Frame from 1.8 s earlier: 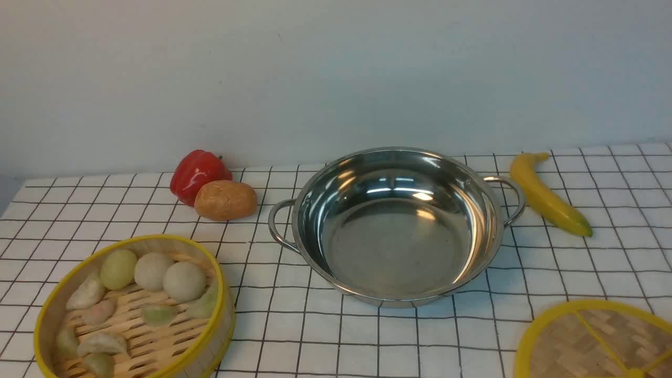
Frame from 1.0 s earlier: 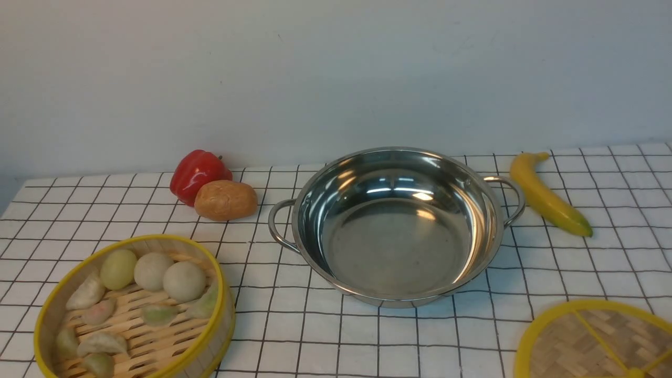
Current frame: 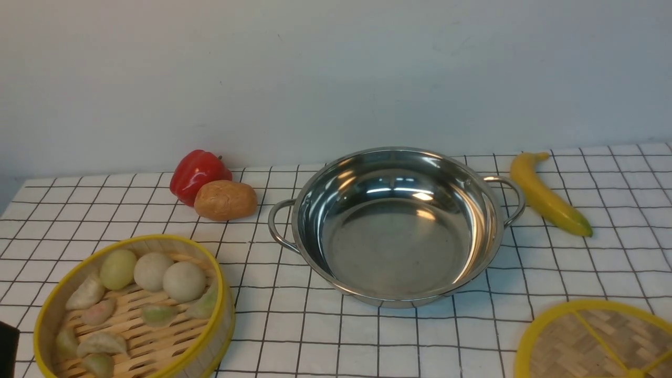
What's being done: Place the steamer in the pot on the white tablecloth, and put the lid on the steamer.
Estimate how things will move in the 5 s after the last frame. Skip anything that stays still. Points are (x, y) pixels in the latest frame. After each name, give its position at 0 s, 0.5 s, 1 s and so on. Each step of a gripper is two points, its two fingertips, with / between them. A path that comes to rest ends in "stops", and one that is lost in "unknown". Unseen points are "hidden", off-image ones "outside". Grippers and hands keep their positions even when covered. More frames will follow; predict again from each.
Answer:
yellow-rimmed bamboo steamer with dumplings: (134, 317) (134, 317) (134, 317) (134, 317) (134, 317) (134, 317) (134, 317) (134, 317) (134, 315) (132, 313) (133, 289)
robot's left gripper: outside/(12, 332) outside (16, 346)/(47, 354) (115, 365)/outside (136, 350)/(157, 373) (166, 334)/(179, 364) (173, 354)/outside (173, 355)/outside (179, 368)/(182, 375) (177, 364)/(178, 367) (150, 350)/(152, 354)

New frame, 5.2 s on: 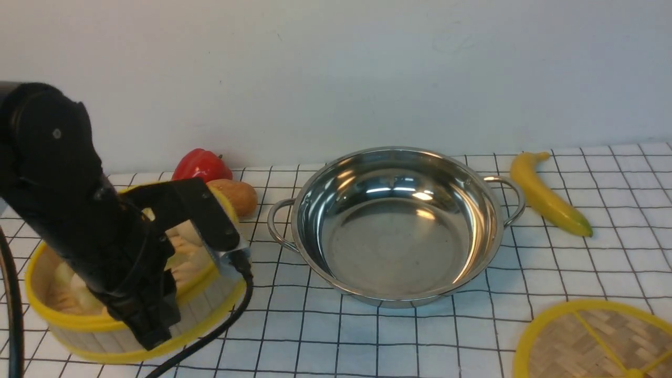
yellow-rimmed bamboo steamer with dumplings: (134, 273) (254, 145) (344, 187) (370, 201) (379, 209) (388, 217) (393, 223) stops
robot's left gripper: (164, 315)/(165, 320) (277, 199)/(278, 204) (358, 234)/(358, 239) (385, 242)/(385, 246) (397, 262)/(397, 266) (399, 265)/(400, 268) (399, 278)/(400, 282) (396, 271)/(400, 297) (396, 153)/(418, 200) (357, 46)/(378, 67) (330, 24)/(334, 28)

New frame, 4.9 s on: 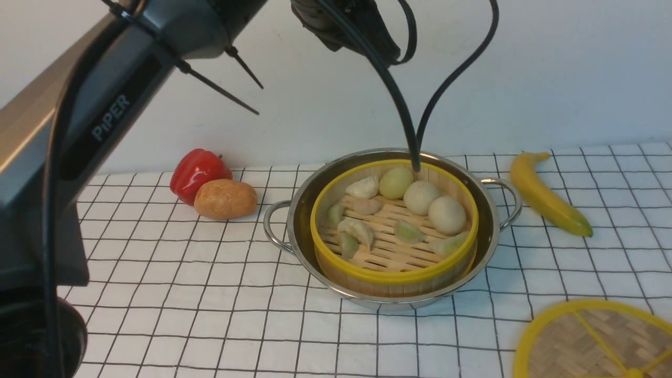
robot's left gripper: (336, 27)/(341, 32) outside outside outside outside outside outside outside outside stops

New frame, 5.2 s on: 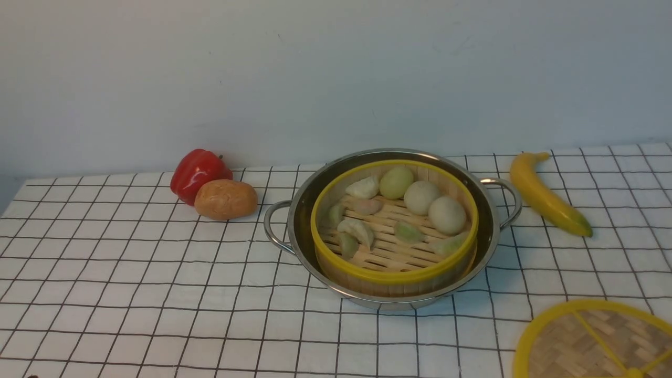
yellow-rimmed woven bamboo lid: (616, 374) (616, 374) (616, 374) (616, 374) (616, 374) (617, 373) (612, 333) (553, 232) (426, 179) (403, 192) (391, 196)
robot's right gripper: outside outside outside (625, 372)/(645, 362) outside/(657, 377) outside/(651, 371) (639, 356)/(652, 351) (553, 177)/(564, 169) (431, 158)/(436, 148) (404, 178)/(406, 169) (396, 177)/(397, 167)

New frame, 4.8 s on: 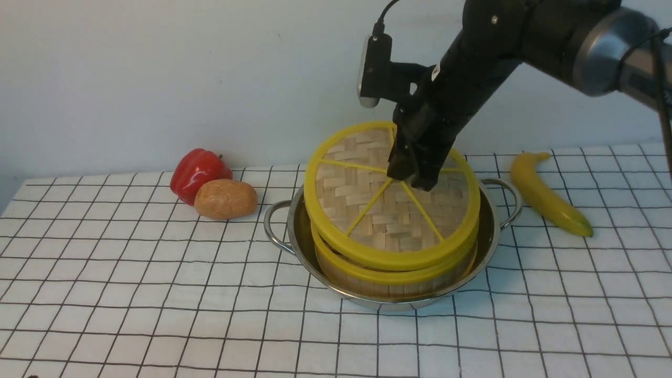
yellow-rimmed woven bamboo lid: (392, 196) (391, 196) (390, 158) (397, 145) (398, 180) (397, 210) (397, 208) (395, 213) stops
robot's right gripper: (395, 176)/(397, 166) (399, 177)/(400, 167) (397, 142)/(400, 131) (404, 128)/(408, 118) (411, 179)/(416, 171) (399, 186)/(403, 177) (400, 186)/(403, 177) (394, 188)/(396, 178) (392, 194)/(394, 185) (389, 201)/(394, 175) (415, 99)/(427, 67)

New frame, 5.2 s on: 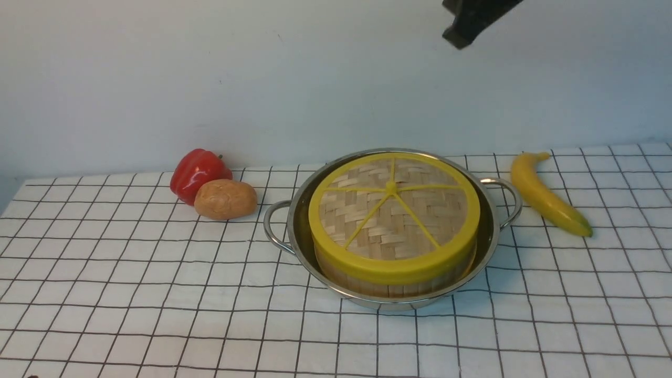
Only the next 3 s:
robot's right gripper: (457, 5)/(458, 3) outside (600, 134)/(603, 133) outside outside outside outside

